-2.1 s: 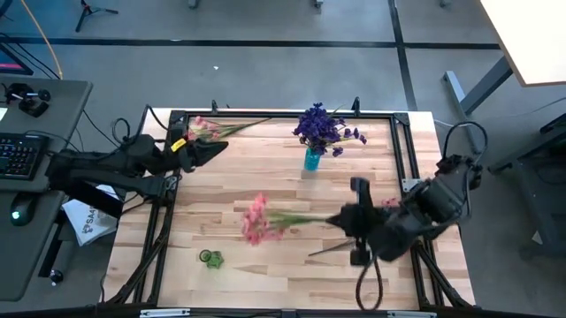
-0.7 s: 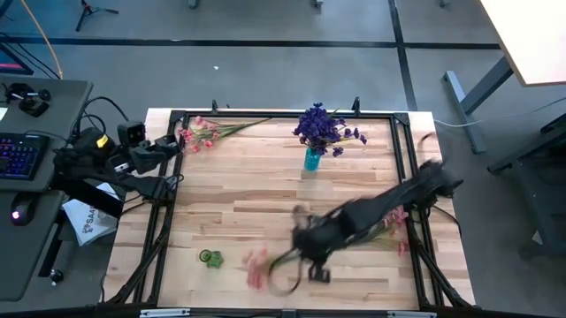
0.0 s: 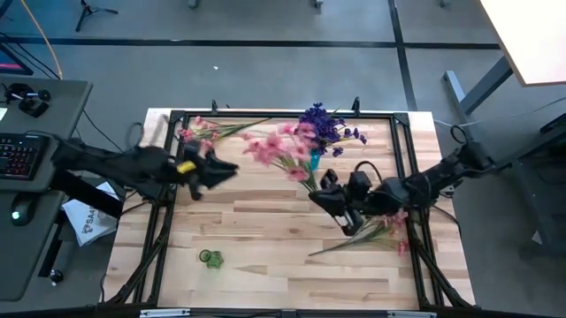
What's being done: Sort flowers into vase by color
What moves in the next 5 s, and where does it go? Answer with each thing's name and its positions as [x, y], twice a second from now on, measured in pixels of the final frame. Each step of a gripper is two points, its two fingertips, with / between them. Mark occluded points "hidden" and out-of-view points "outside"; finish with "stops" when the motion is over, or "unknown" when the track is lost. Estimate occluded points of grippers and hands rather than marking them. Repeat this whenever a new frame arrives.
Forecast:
pink flower bunch: [289, 159] [231, 161] [204, 173] [196, 177] [195, 176] [195, 174] [186, 169] [182, 196] [179, 218] [167, 217] [173, 227]
robot's left gripper: [238, 168]/[237, 173] [247, 183]/[245, 191] [245, 181]/[241, 196] [243, 182]/[238, 199] [242, 184]/[239, 193] [241, 188]/[240, 190] [229, 181]/[229, 181] [204, 220]/[204, 220] [192, 234]/[192, 234] [189, 234]/[189, 234] [190, 244]/[190, 244]
robot's right gripper: [308, 197]/[308, 197] [262, 193]/[262, 193] [240, 197]/[240, 197] [237, 201]/[237, 201] [238, 199]/[238, 199] [238, 198]/[238, 198] [242, 198]/[242, 189] [256, 205]/[253, 185] stops

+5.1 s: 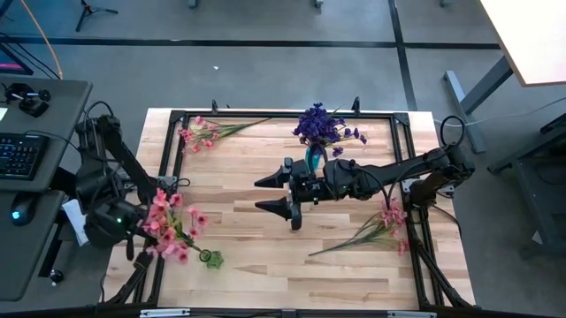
pink flower bunch: [175, 230] [185, 232] [207, 254] [204, 270] stops
pink flower bunch: [373, 231] [373, 231] [373, 231] [373, 231] [373, 231] [373, 231] [373, 230] [373, 229] [368, 225] [338, 225] [309, 225]
robot's left gripper: [192, 243]/[192, 243] [197, 243]/[195, 247] [193, 242]/[186, 258] [186, 201]/[184, 217] [194, 159]/[200, 170] [210, 152]/[217, 163] [211, 149]/[217, 160] [211, 151]/[217, 162] [211, 151]/[217, 162] [211, 155]/[217, 166] [202, 151]/[206, 162]
robot's right gripper: [255, 204]/[254, 185] [255, 205]/[255, 186] [255, 205]/[255, 187] [256, 205]/[256, 187] [278, 202]/[277, 184] [319, 235]/[330, 224] [342, 252]/[357, 254] [344, 240]/[359, 243] [349, 232]/[361, 235] [353, 232]/[353, 232] [355, 254]/[355, 254]

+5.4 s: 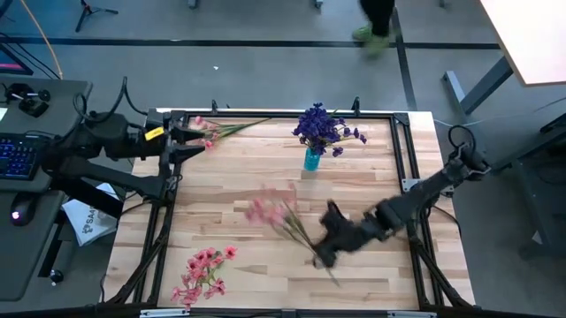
pink flower bunch: [285, 224] [253, 183] [228, 150] [227, 148] [224, 147] [213, 146] [190, 146] [187, 181] [168, 188] [167, 196] [167, 203]
robot's left gripper: [206, 136]/[207, 147] [225, 144]/[223, 158] [248, 166]/[242, 183] [253, 169]/[248, 186] [259, 175]/[254, 191] [255, 179]/[255, 180] [215, 169]/[215, 169] [206, 212]/[206, 212] [193, 215]/[193, 215] [187, 222]/[187, 222] [190, 230]/[190, 230]
robot's right gripper: [312, 248]/[312, 248] [271, 171]/[271, 171] [251, 178]/[251, 178] [250, 180]/[250, 180] [248, 183]/[248, 183] [248, 184]/[248, 184] [265, 174]/[267, 157] [268, 177]/[272, 161] [267, 169]/[274, 156] stops

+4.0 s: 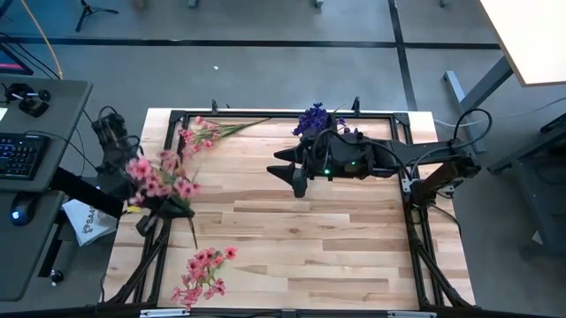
pink flower bunch: [168, 188] [167, 196] [167, 203] [166, 212] [166, 224] [165, 237] [167, 239] [170, 238] stops
robot's left gripper: [193, 215]/[193, 215] [187, 222]/[187, 222] [190, 230]/[190, 230] [194, 235]/[193, 237] [191, 239]/[180, 250] [193, 250]/[183, 263] [189, 244]/[180, 256] [177, 225]/[170, 238] [182, 192]/[177, 205] [178, 130]/[182, 142] [224, 133]/[231, 144]
robot's right gripper: [267, 169]/[274, 156] [268, 166]/[276, 155] [268, 166]/[276, 155] [268, 164]/[277, 153] [268, 164]/[277, 153] [268, 165]/[277, 154] [268, 170]/[275, 157] [268, 179]/[273, 165] [266, 178]/[271, 164] [263, 138]/[268, 125] [275, 102]/[275, 90]

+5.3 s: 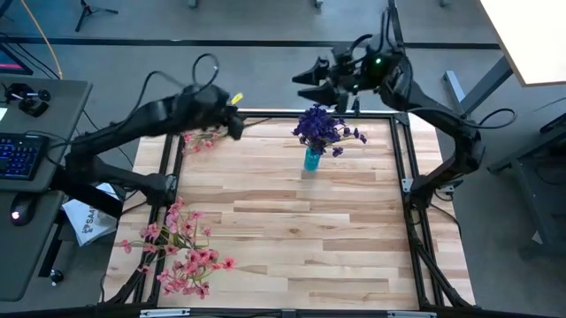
pink flower bunch: [216, 132] [216, 132] [216, 132] [216, 132] [216, 137] [223, 155] [236, 180] [248, 205] [253, 214] stops
robot's left gripper: [237, 109]/[246, 116] [236, 113]/[244, 119] [235, 124]/[236, 124] [227, 125]/[227, 125] [229, 136]/[229, 136] [250, 166]/[250, 166] [259, 202]/[259, 202] [269, 204]/[269, 204] [232, 159]/[232, 159] [206, 146]/[206, 146] [210, 148]/[210, 148]
robot's right gripper: [296, 94]/[291, 82] [304, 94]/[298, 82] [300, 99]/[295, 88] [300, 102]/[295, 91] [300, 105]/[295, 94] [300, 109]/[296, 97] [301, 109]/[296, 98] [317, 122]/[306, 110] [309, 170]/[306, 156] [295, 221]/[298, 205] [271, 228]/[272, 213]

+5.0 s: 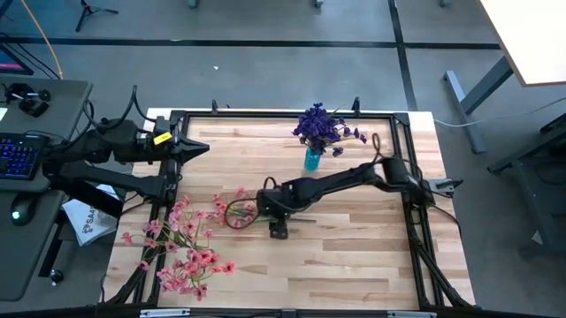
pink flower bunch: [253, 213] [253, 208] [254, 203] [259, 201] [264, 200] [269, 198] [267, 171] [265, 144] [259, 140] [253, 141] [247, 142]
robot's left gripper: [210, 148]/[210, 148] [211, 146]/[211, 146] [212, 146]/[212, 146] [212, 145]/[212, 145] [210, 136]/[210, 136] [200, 126]/[200, 126] [205, 114]/[205, 114] [243, 126]/[244, 137] [261, 146]/[260, 162] [262, 155]/[260, 172] [268, 157]/[265, 175]
robot's right gripper: [271, 228]/[272, 213] [271, 222]/[272, 207] [268, 211]/[271, 197] [266, 218]/[269, 204] [272, 214]/[272, 213] [281, 202]/[281, 202] [306, 218]/[306, 218] [284, 169]/[284, 169] [265, 169]/[265, 169] [267, 166]/[267, 166] [261, 172]/[261, 172]

